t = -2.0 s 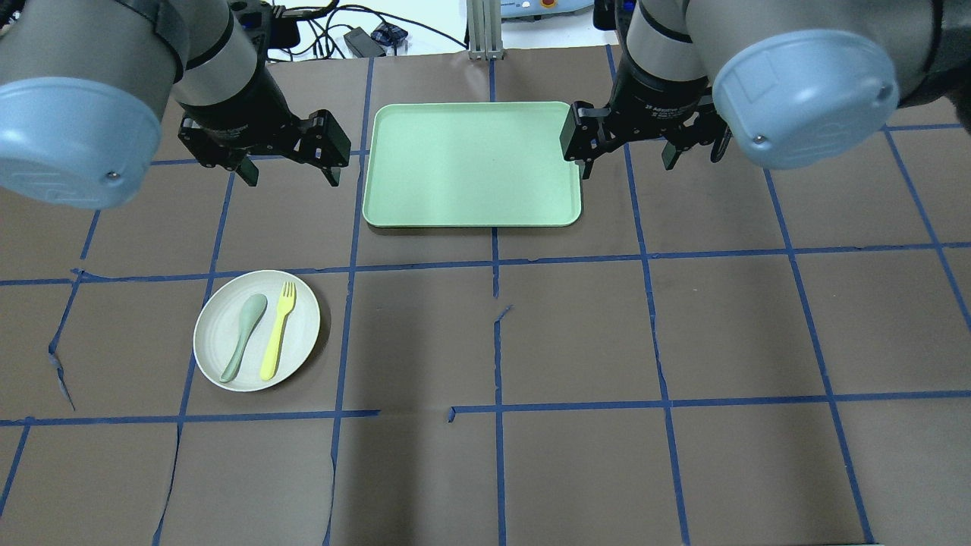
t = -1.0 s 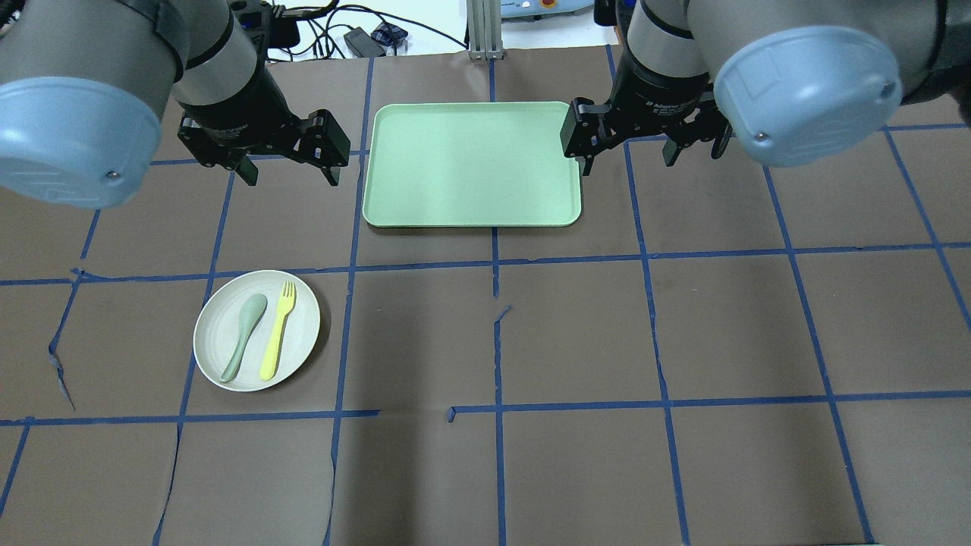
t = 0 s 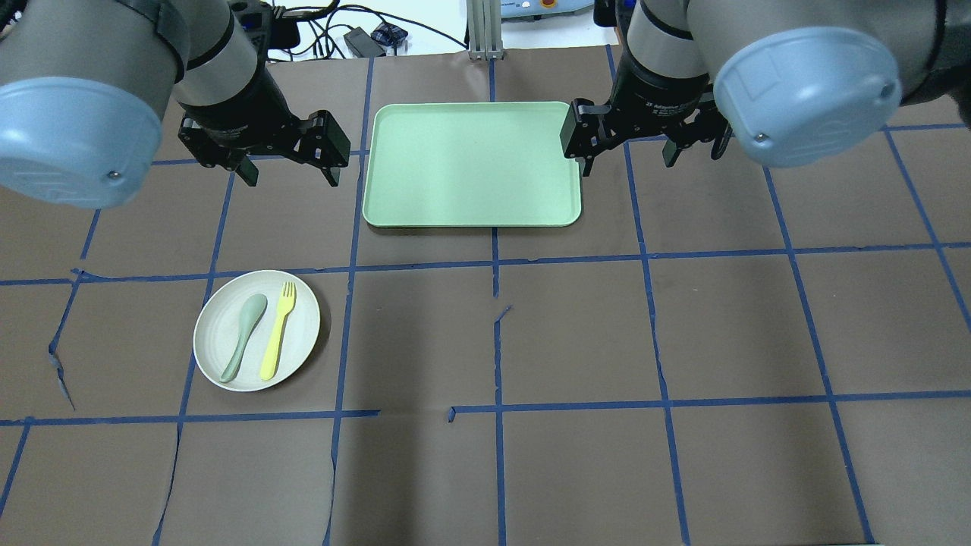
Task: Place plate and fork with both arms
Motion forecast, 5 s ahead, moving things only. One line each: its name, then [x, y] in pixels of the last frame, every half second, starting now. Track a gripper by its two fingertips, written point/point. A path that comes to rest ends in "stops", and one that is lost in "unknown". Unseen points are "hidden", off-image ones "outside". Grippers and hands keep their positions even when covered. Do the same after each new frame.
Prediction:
white round plate: [256, 331] [256, 331] [256, 331] [256, 331] [256, 331] [256, 330] [264, 306] [314, 237] [375, 203] [436, 169] [469, 152]
yellow plastic fork: [278, 331] [278, 331] [278, 331] [278, 331] [278, 331] [277, 330] [287, 308] [337, 239] [395, 205] [453, 171] [484, 153]
pale green spoon: [244, 334] [244, 334] [244, 334] [244, 334] [244, 334] [244, 333] [251, 310] [301, 243] [363, 210] [424, 177] [457, 159]
robot's left gripper: [257, 179]/[332, 178] [257, 180]/[332, 179] [253, 182]/[327, 181] [183, 249]/[244, 250] [167, 312]/[214, 313] [186, 335]/[208, 334] [205, 310]/[208, 310] [274, 220]/[276, 219] [375, 155]/[377, 155] [410, 156]/[412, 155] [390, 156]/[416, 148]

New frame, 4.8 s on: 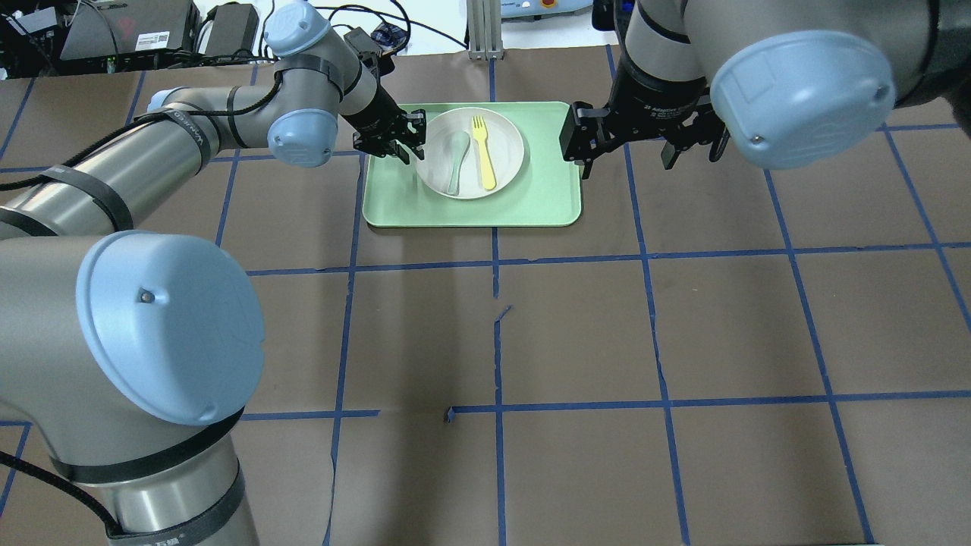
robot's left gripper: [408, 156]/[416, 154] [353, 155]/[399, 144] [286, 185]/[350, 175] [257, 213]/[331, 203] stops
robot's right gripper: [587, 170]/[663, 163] [587, 170]/[662, 162] [587, 169]/[663, 162] [585, 168]/[659, 160] [534, 129]/[598, 127] [483, 138]/[534, 140] [475, 152]/[519, 149] [480, 162]/[510, 158] [478, 166]/[502, 162] [482, 168]/[499, 166] [486, 154]/[497, 153]

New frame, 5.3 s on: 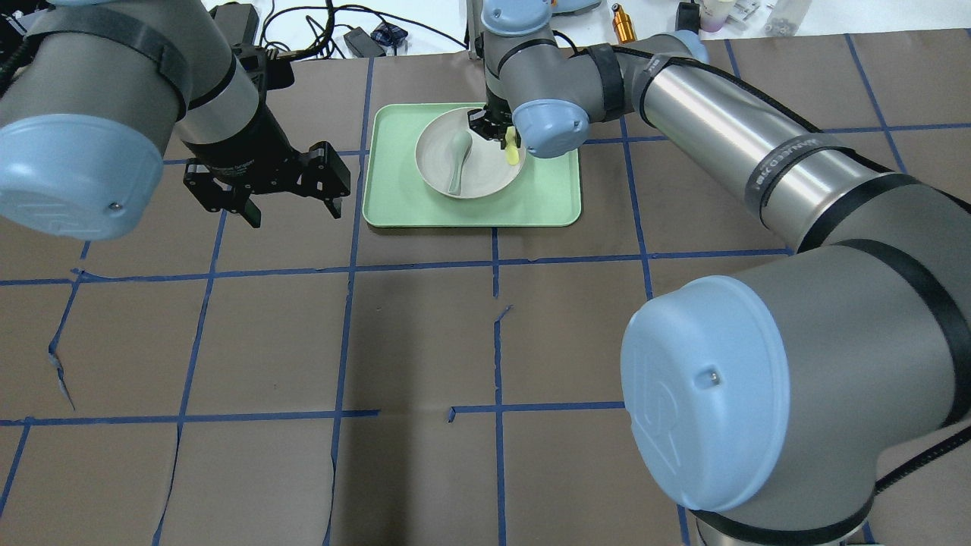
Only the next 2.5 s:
yellow plastic fork: [510, 129] [547, 149] [549, 161] stops
robot's right gripper: [509, 143]/[521, 142] [544, 166]/[555, 166] [539, 167]/[572, 165] [581, 134]/[644, 130] [639, 143]/[720, 139] [642, 162]/[725, 159]

